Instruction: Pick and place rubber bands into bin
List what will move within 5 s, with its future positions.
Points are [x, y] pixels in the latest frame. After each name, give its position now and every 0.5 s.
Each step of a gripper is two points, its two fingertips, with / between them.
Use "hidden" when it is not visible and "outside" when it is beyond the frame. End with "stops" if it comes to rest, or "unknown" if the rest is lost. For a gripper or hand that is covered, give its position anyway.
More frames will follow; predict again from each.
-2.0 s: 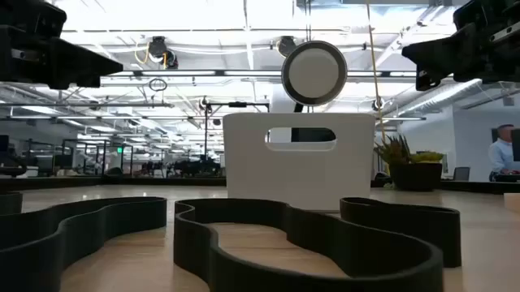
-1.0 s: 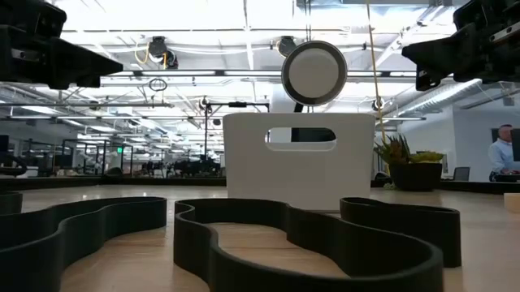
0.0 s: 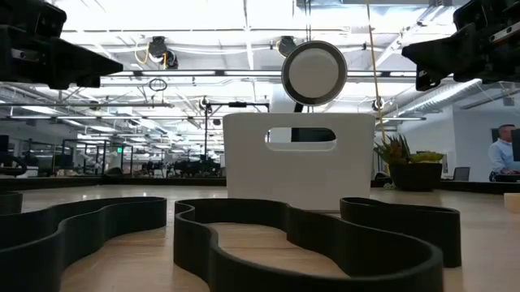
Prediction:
robot's left gripper: [121, 67]/[118, 66] [121, 67]/[118, 66] [121, 67]/[118, 66] [121, 67]/[118, 66] [121, 67]/[118, 66] [121, 67]/[118, 66] [121, 53]/[118, 49] [122, 56]/[119, 55] [127, 54]/[126, 53] stops
robot's right gripper: [405, 66]/[405, 66] [405, 66]/[405, 66] [405, 66]/[405, 66] [405, 66]/[405, 66] [405, 66]/[405, 66] [405, 66]/[405, 66] [405, 66]/[405, 66] [405, 63]/[405, 63] [426, 58]/[419, 64] [508, 53]/[480, 67] outside

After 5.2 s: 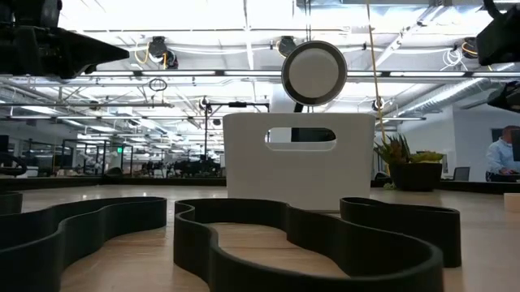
tan rubber band: [513, 202] [513, 202] [513, 202] [512, 202] [510, 201] [503, 189] [445, 119] [365, 61] [306, 89] hidden hidden
robot's right gripper: outside outside outside outside outside outside [427, 77]/[427, 77] outside [302, 54]/[302, 54] [300, 89]/[300, 88] [319, 62]/[319, 60]

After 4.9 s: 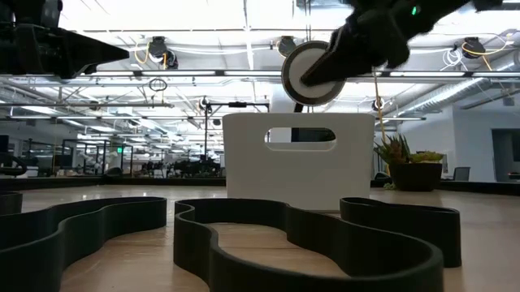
tan rubber band: hidden hidden hidden hidden hidden hidden hidden [505, 167] [436, 79] [418, 73] [379, 83]
robot's right gripper: [308, 79]/[308, 77] outside [442, 24]/[441, 25] [503, 74]/[502, 74] outside outside/[509, 187] outside [481, 158]/[480, 158] [417, 28]/[417, 28] [402, 20]/[402, 20] [330, 13]/[330, 13]

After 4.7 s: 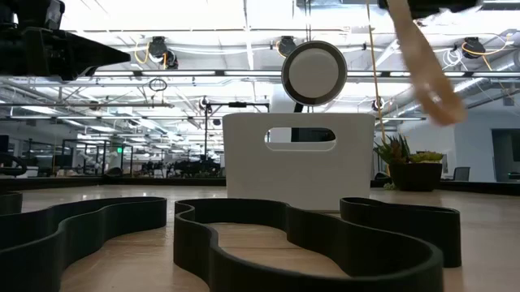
tan rubber band: [426, 63] [356, 93] [302, 118] [288, 128] hidden hidden hidden hidden hidden hidden hidden
robot's left gripper: [129, 57]/[128, 57] [130, 59]/[129, 59] [130, 60]/[129, 60] [130, 60]/[129, 60] [130, 60]/[130, 60] [130, 57]/[130, 58] [128, 49]/[127, 49] [119, 12]/[119, 11] [126, 0]/outside [81, 90]/[70, 85] [57, 169]/outside
robot's right gripper: [377, 3]/[377, 3] [315, 29]/[315, 29] [301, 91]/[301, 91] [304, 92]/[300, 93] [340, 40]/[338, 41] [389, 30]/[389, 30] [401, 49]/[401, 49] [400, 55]/[400, 55] stops

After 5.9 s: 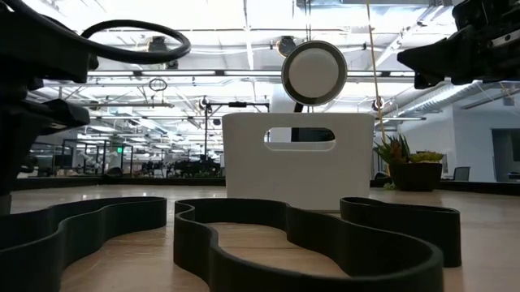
black rubber band: [5, 204] [19, 73] [24, 33] [40, 11] hidden hidden hidden [302, 99] [305, 144] [309, 149] hidden
robot's left gripper: outside [55, 71]/[54, 71] outside outside outside outside outside [292, 58]/[292, 58] [291, 139]/[291, 139] [295, 143]/[295, 144] [298, 129]/[300, 130]

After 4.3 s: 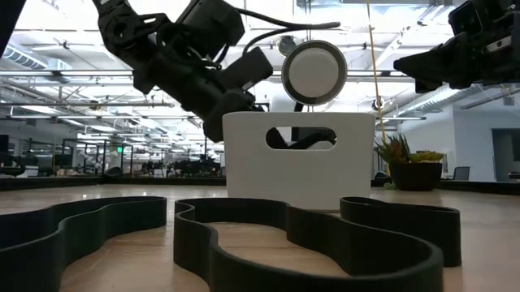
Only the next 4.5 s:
robot's left gripper: [291, 151]/[292, 152] [294, 143]/[296, 145] [303, 39]/[300, 29] outside outside outside [98, 13]/[98, 13] [121, 40]/[120, 40] [120, 17]/[119, 17] [122, 24]/[119, 21]
robot's right gripper: [396, 68]/[396, 68] [396, 69]/[396, 70] [396, 69]/[396, 69] [396, 67]/[396, 67] [395, 64]/[395, 64] [395, 59]/[395, 59] [396, 72]/[396, 72] [397, 55]/[395, 56] outside outside

